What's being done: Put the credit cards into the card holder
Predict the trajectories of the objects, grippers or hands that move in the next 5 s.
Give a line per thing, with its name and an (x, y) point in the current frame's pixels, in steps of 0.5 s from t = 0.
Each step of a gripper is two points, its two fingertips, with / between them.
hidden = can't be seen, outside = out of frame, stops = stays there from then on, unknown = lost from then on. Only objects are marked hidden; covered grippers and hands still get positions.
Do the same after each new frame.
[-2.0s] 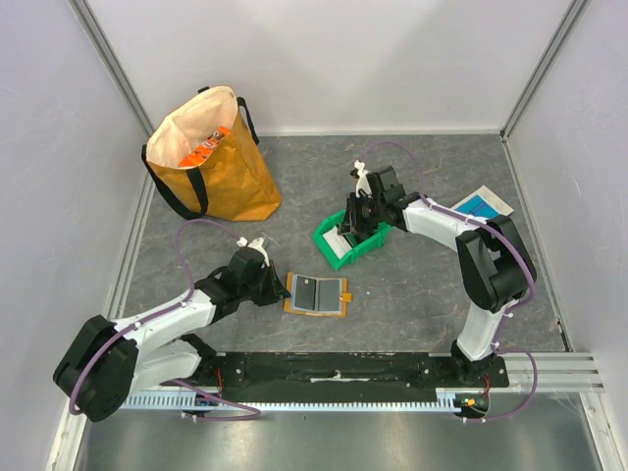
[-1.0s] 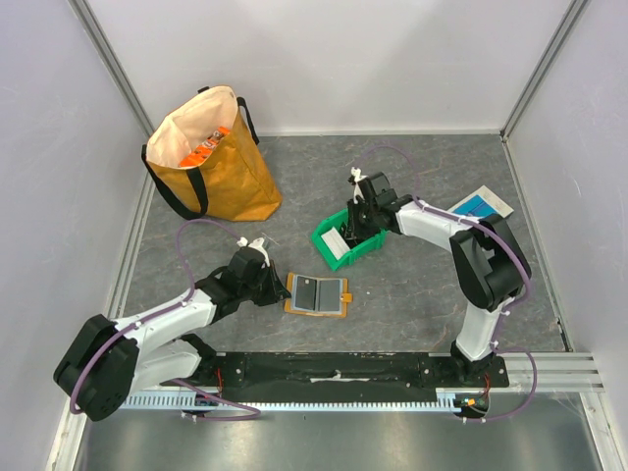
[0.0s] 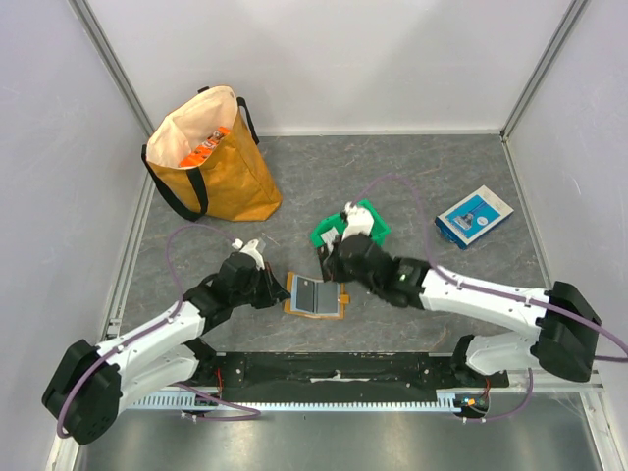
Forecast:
black credit card: (324, 262) (311, 270) (299, 278) (299, 278) (300, 278) (301, 278) (305, 278) (310, 279) (312, 284) (316, 295) (319, 302)
robot's left gripper: (289, 295)/(289, 295) (289, 298)/(289, 298) (289, 298)/(289, 298) (288, 299)/(288, 299) (288, 300)/(288, 300) (288, 299)/(288, 299) (288, 299)/(288, 299) (288, 298)/(288, 298) (285, 306)/(285, 306) stops
robot's right gripper: (327, 260)/(327, 260) (304, 283)/(304, 283) (299, 279)/(299, 279) (302, 283)/(302, 283) (303, 281)/(303, 281) (296, 282)/(296, 282) (300, 284)/(300, 284) (305, 282)/(305, 282) (313, 282)/(313, 282) (319, 297)/(319, 297) (317, 301)/(317, 301)

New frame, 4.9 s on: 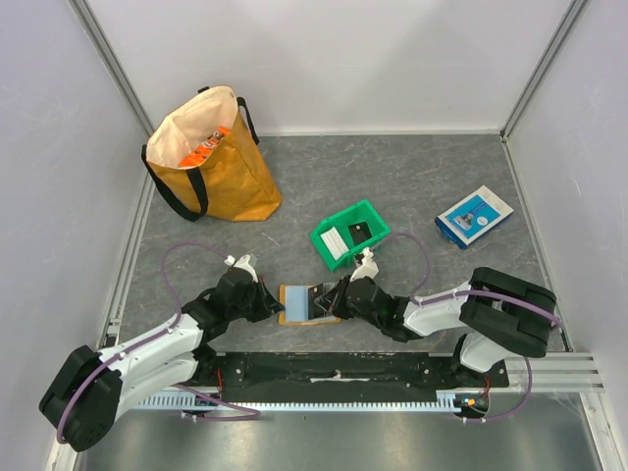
black credit card: (319, 302) (317, 302) (313, 303) (311, 303) (310, 302) (308, 301) (307, 298) (305, 298) (303, 299) (301, 301) (298, 301)
robot's right gripper: (316, 301)/(316, 301) (315, 303)/(315, 303) (312, 302)/(312, 302) (311, 302)/(311, 302) (309, 302)/(309, 302) (309, 300)/(309, 300) (306, 299)/(306, 299) (309, 297)/(309, 297) (301, 300)/(301, 300) (296, 301)/(297, 301) (297, 301)/(310, 304)

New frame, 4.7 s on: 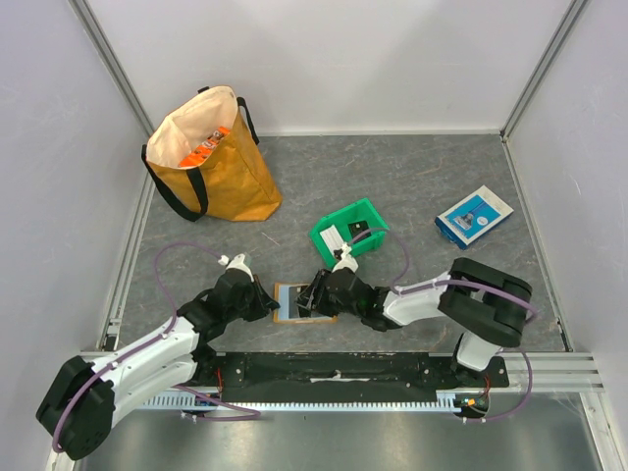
orange card holder: (306, 303) (306, 302) (305, 301) (306, 301) (308, 297) (312, 291) stops
robot's left gripper: (277, 304)/(277, 304) (278, 305)/(278, 305) (276, 304)/(276, 304) (278, 302)/(278, 302) (280, 297)/(280, 297) (285, 289)/(285, 289) stops
robot's right gripper: (296, 300)/(306, 303) (293, 304)/(302, 305) (298, 303)/(298, 303) (301, 297)/(318, 295) (333, 212)/(353, 213) (329, 227)/(347, 226) (325, 236)/(342, 235) (325, 235)/(337, 235) (327, 235)/(335, 234) (331, 233)/(335, 233) (340, 226)/(342, 227)

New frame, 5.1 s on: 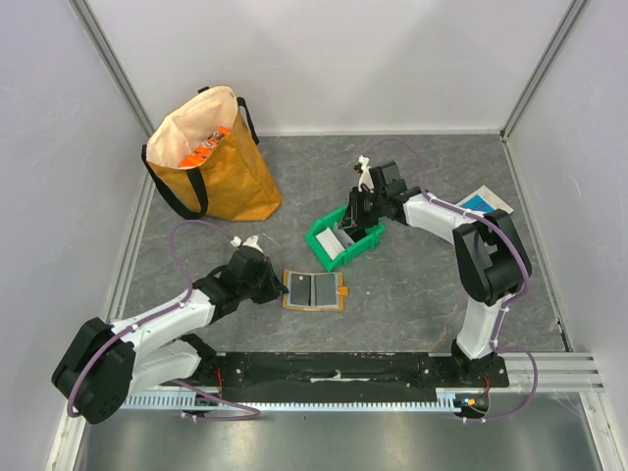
silver credit card: (343, 235) (344, 236) (353, 215) (329, 241) (300, 276) (298, 275) hidden hidden hidden hidden hidden
robot's right gripper: (341, 227)/(343, 227) (344, 238)/(344, 238) (353, 214)/(353, 214) (316, 263)/(316, 263) (301, 272)/(301, 272) (296, 272)/(296, 272) (296, 277)/(296, 277) stops

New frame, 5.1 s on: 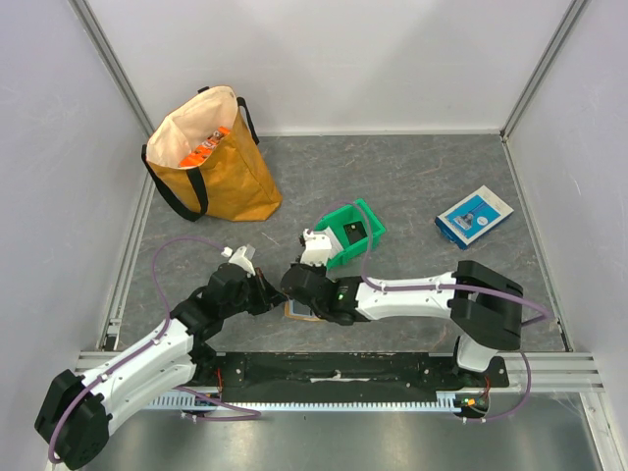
robot's right gripper: (293, 277)/(293, 277) (289, 281)/(289, 281) (312, 284)/(312, 284) (319, 291)/(319, 291) (308, 295)/(308, 295) (312, 297)/(312, 297) (311, 298)/(311, 298) (308, 298)/(308, 298) (302, 300)/(304, 300) (305, 293)/(323, 295) (306, 293)/(325, 294)

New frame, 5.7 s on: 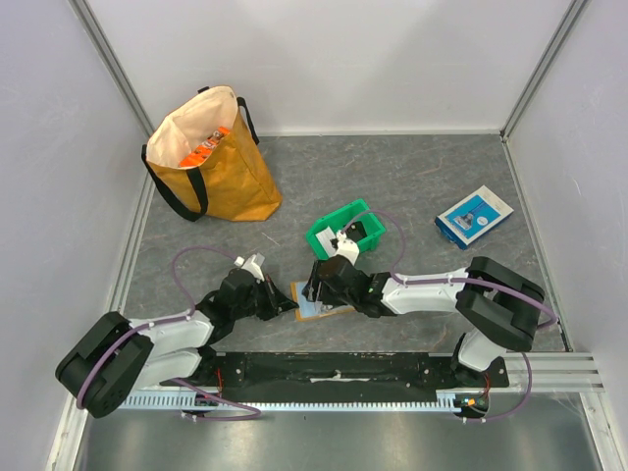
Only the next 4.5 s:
robot's right gripper: (305, 291)/(324, 292) (311, 289)/(334, 290) (305, 294)/(323, 294) (304, 293)/(323, 292) (318, 234)/(347, 230) (334, 221)/(358, 220) (325, 231)/(347, 229) (321, 238)/(340, 235) (323, 238)/(335, 237) (325, 238)/(332, 237)

